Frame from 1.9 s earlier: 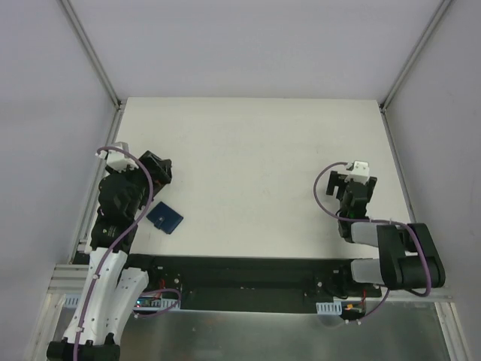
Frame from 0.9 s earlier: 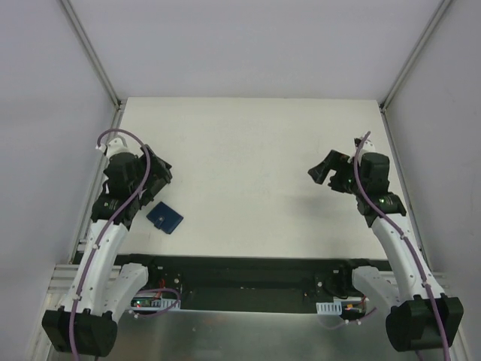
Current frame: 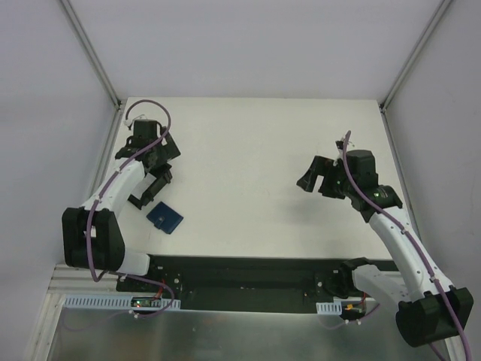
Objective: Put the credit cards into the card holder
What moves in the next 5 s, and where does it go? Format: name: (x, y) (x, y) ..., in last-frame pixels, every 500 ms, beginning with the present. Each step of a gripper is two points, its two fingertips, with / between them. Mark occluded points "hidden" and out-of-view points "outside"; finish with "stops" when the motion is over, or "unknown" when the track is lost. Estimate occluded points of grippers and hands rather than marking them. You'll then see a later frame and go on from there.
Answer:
black tray of cards: (147, 180) (147, 180) (156, 178) (187, 173) (216, 170) (237, 172) (237, 172) (236, 172) stops
blue card holder: (165, 217) (165, 217) (165, 217) (165, 217) (165, 217) (165, 217) (165, 217) (165, 217) (165, 217) (165, 217) (177, 211)
robot's left gripper: (153, 163)/(176, 152) (161, 163)/(183, 153) (178, 165)/(201, 157) (211, 165)/(233, 158) (244, 168)/(267, 162) (263, 172)/(285, 167) (243, 151)/(268, 147) (155, 211)/(178, 196) (144, 220)/(165, 204) (154, 220)/(174, 204) (169, 221)/(188, 205)
robot's right gripper: (298, 183)/(320, 187) (299, 188)/(320, 193) (299, 192)/(321, 198) (314, 197)/(338, 205) (323, 199)/(346, 210) (321, 200)/(344, 212) (303, 198)/(323, 208) (277, 211)/(298, 216) (238, 196)/(260, 200) (226, 183)/(247, 187) (231, 177)/(252, 181)

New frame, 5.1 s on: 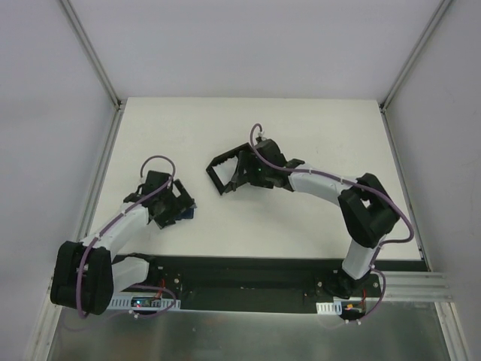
blue card holder: (180, 209) hidden (181, 208) (198, 209) (203, 208) (205, 208) (209, 208) (212, 209) (217, 219) (222, 223) (227, 224)
robot's left gripper: (176, 221)/(196, 206) (187, 225)/(209, 215) (164, 201)/(187, 191) (186, 219)/(208, 210) (182, 218)/(205, 209) (190, 209)/(203, 205) (203, 213)/(207, 212) (205, 213)/(210, 212) (205, 211)/(216, 208) (216, 217)/(223, 215) (224, 214)/(225, 214)
robot's right gripper: (233, 180)/(254, 183) (249, 193)/(270, 197) (236, 198)/(257, 201) (238, 221)/(260, 224) (235, 217)/(255, 219) (225, 215)/(242, 218) (214, 209)/(227, 212) (222, 212)/(223, 212) (226, 224)/(226, 224) (230, 229)/(230, 229) (238, 229)/(242, 230)

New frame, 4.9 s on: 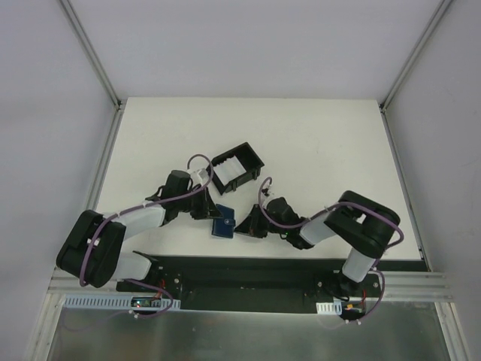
blue card holder: (224, 221) (234, 232) (236, 234) (235, 235) (234, 236) (234, 235) (236, 226) (232, 226) stops
robot's left gripper: (222, 214)/(222, 214) (237, 226)/(238, 226) (240, 227)/(240, 227) (238, 228)/(238, 228) (237, 230)/(237, 230) (234, 229)/(235, 229) (233, 218)/(233, 218) (229, 219)/(229, 219) stops
robot's right gripper: (234, 230)/(236, 230) (242, 226)/(247, 224) (244, 239)/(249, 236) (241, 240)/(245, 237) (236, 245)/(238, 243) (236, 246)/(237, 246) (238, 258)/(241, 254) (240, 225)/(245, 222) (232, 225)/(239, 221) stops

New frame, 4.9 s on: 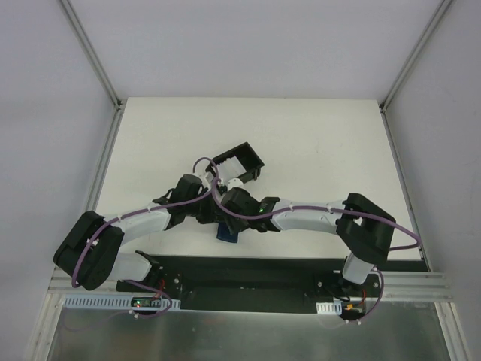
black tray of cards: (234, 168) (234, 168) (234, 168) (234, 168) (234, 168) (238, 169) (243, 171) (249, 173) stops
robot's left gripper: (226, 219)/(227, 219) (226, 219)/(227, 219) (225, 219)/(226, 219) (215, 220)/(226, 218) (193, 184)/(211, 177) (199, 170)/(215, 164) (211, 178)/(224, 173) (224, 185)/(236, 181) (227, 185)/(239, 180) (221, 184)/(232, 181) (224, 186)/(227, 185)
robot's right gripper: (230, 226)/(240, 221) (244, 226)/(249, 224) (249, 234)/(254, 232) (254, 225)/(261, 223) (252, 175)/(264, 174) (252, 159)/(266, 158) (261, 167)/(272, 166) (271, 174)/(282, 173) (271, 167)/(286, 166) (250, 162)/(265, 159) (247, 166)/(264, 163)

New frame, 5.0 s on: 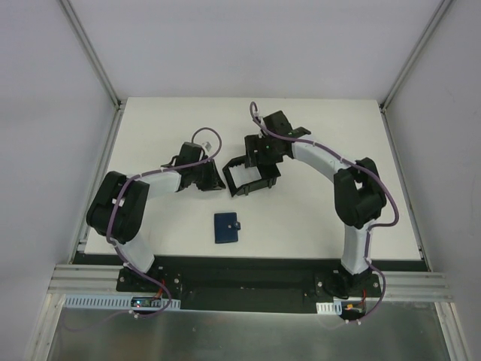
black credit card: hidden hidden hidden hidden hidden hidden (262, 167) (263, 168) (244, 196) (232, 219) (243, 223)
robot's left gripper: (224, 186)/(226, 185) (225, 188)/(228, 187) (227, 187)/(229, 187) (228, 187)/(230, 186) (228, 187)/(230, 186) (228, 187)/(230, 187) (227, 187)/(230, 187) (219, 187)/(229, 184) (209, 201)/(209, 201) (206, 217)/(206, 217) (209, 220)/(209, 220)
robot's right gripper: (247, 166)/(264, 164) (242, 169)/(260, 167) (240, 172)/(258, 170) (243, 171)/(257, 170) (249, 169)/(257, 168) (254, 167)/(256, 167) (261, 165)/(261, 165) (264, 154)/(264, 154) (235, 200)/(235, 200) (231, 215)/(231, 215) (243, 218)/(243, 218)

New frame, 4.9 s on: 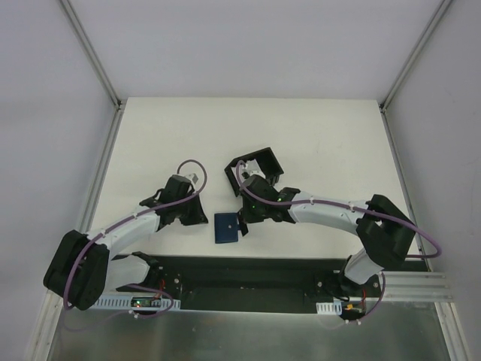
black credit card: (243, 223) (241, 224) (239, 224) (236, 223) (234, 222) (234, 223) (236, 223) (237, 223) (236, 223) (232, 223) (230, 223)
robot's left gripper: (209, 220)/(209, 220) (212, 224)/(212, 224) (214, 223)/(214, 223) (215, 222)/(215, 222) (217, 219)/(217, 219) (213, 219)/(220, 218) (218, 219)/(230, 218) (219, 229)/(234, 231) (221, 227)/(235, 229) (223, 225)/(227, 226) (216, 219)/(220, 220)
robot's right gripper: (243, 219)/(243, 219) (240, 219)/(240, 219) (238, 220)/(238, 220) (237, 216)/(237, 216) (230, 215)/(230, 215) (232, 221)/(232, 221) stops

